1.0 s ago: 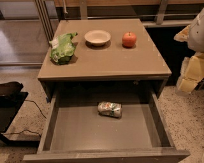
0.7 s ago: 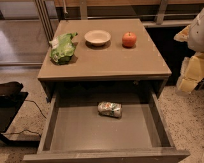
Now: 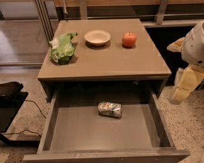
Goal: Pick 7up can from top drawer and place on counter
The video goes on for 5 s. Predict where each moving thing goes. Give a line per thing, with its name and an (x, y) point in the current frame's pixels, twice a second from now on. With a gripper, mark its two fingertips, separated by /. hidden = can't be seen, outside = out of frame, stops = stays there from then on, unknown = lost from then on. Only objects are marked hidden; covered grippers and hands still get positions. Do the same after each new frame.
silver 7up can: (110, 110) (110, 110) (110, 110) (110, 110) (110, 110) (110, 110) (110, 110) (109, 110) (108, 110) (107, 111) (107, 112)
robot gripper: (167, 48)/(174, 103) (156, 63)/(160, 114) (146, 78)/(145, 124) (140, 80)/(140, 125) (127, 87)/(127, 127) (119, 92)/(117, 130) (115, 96)/(110, 132) (113, 98)/(106, 129) (109, 102)/(104, 119) (108, 104)/(105, 117) (107, 105)/(105, 117)

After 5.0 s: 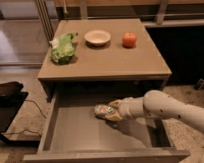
silver 7up can: (107, 112) (113, 110) (123, 104) (127, 82) (130, 59) (131, 41) (128, 43) (126, 50) (125, 58) stops
robot gripper: (107, 105)/(105, 117) (114, 102)/(111, 114) (124, 96)/(120, 109) (129, 72)/(124, 86) (133, 48)/(128, 63) (134, 31)/(129, 44) (130, 34)/(126, 46) (129, 41)/(125, 53) (128, 49)/(124, 59) (128, 49)/(124, 59) (128, 49)/(124, 62)

